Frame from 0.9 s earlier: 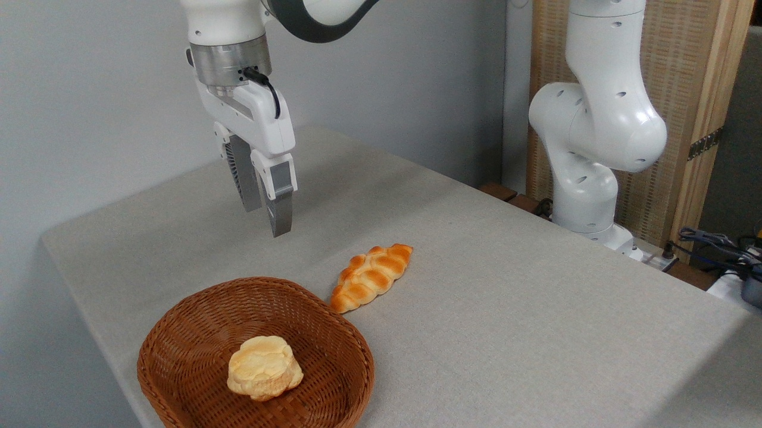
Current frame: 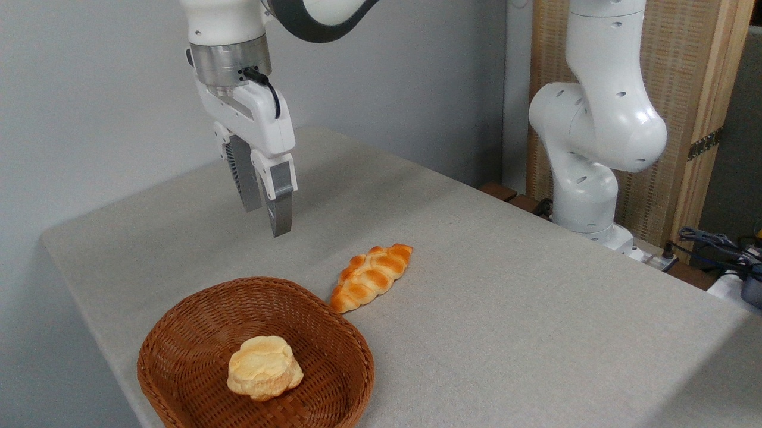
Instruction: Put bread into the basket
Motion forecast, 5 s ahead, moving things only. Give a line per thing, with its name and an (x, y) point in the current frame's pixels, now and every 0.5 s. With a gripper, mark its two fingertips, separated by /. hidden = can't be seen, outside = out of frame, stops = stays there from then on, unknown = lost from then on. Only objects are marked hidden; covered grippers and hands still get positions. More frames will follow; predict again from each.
braided golden bread: (370, 277) (370, 277) (370, 277) (370, 277) (370, 277) (370, 277) (370, 277) (370, 277) (370, 277) (370, 277) (345, 247)
robot gripper: (282, 234)/(252, 209) (286, 238)/(255, 213) (290, 242)/(257, 217) (300, 247)/(267, 221) (312, 253)/(279, 226) (324, 258)/(292, 231) (348, 271)/(318, 246) (376, 286)/(349, 264) (383, 292)/(356, 269) (377, 286)/(362, 273) (350, 253)/(336, 242)

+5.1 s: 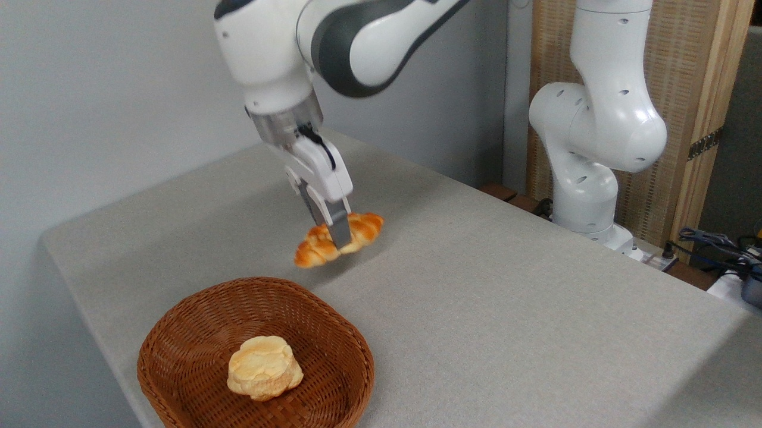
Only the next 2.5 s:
braided golden bread: (338, 239) (297, 257) (257, 275) (224, 295) (225, 325) (225, 342)
robot gripper: (344, 245)/(330, 234) (308, 266)/(288, 245) (271, 287)/(246, 255) (244, 300)/(214, 261) (254, 284)/(221, 249) (261, 275)/(226, 241)

